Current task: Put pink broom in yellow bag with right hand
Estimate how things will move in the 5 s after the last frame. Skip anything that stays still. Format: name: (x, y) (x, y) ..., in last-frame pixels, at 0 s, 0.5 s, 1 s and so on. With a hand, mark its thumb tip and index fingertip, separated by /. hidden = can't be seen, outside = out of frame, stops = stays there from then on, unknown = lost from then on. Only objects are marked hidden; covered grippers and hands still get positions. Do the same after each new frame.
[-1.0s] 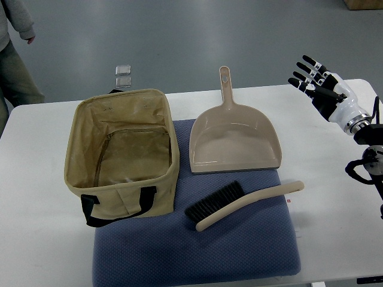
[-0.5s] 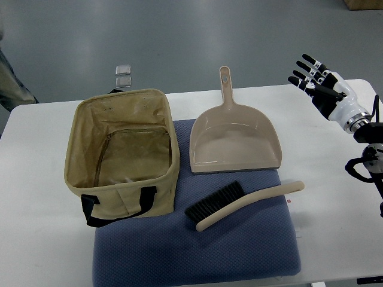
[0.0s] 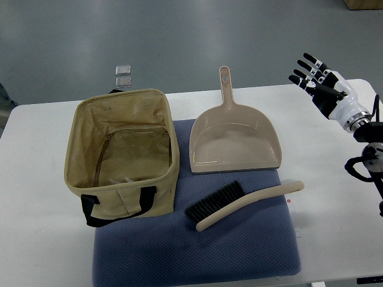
pink broom with black bristles: (241, 203) (241, 203) (241, 203) (241, 203) (241, 203) (241, 203) (241, 203) (241, 203) (241, 203) (240, 195) (227, 153)
white and black five-fingered robot hand: (300, 84)/(304, 54) (300, 85)/(304, 55) (289, 92)/(293, 59) (278, 98)/(283, 63) (270, 141)/(260, 102) (267, 197)/(236, 156) (271, 207)/(239, 172) (270, 207)/(243, 179) (268, 202)/(252, 186) (268, 190)/(256, 179) (257, 145)/(246, 133)

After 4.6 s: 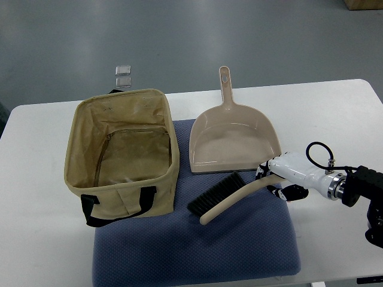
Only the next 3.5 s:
pink broom with black bristles: (240, 193) (223, 143) (207, 93) (189, 59) (167, 91) (145, 123) (136, 136) (136, 136)
white and black five-fingered robot hand: (267, 188)/(256, 176) (254, 134)/(243, 122) (241, 81)/(230, 68) (230, 41)/(218, 25) (223, 53)/(209, 22) (217, 65)/(200, 19) (236, 71)/(229, 28) (271, 73)/(285, 45)

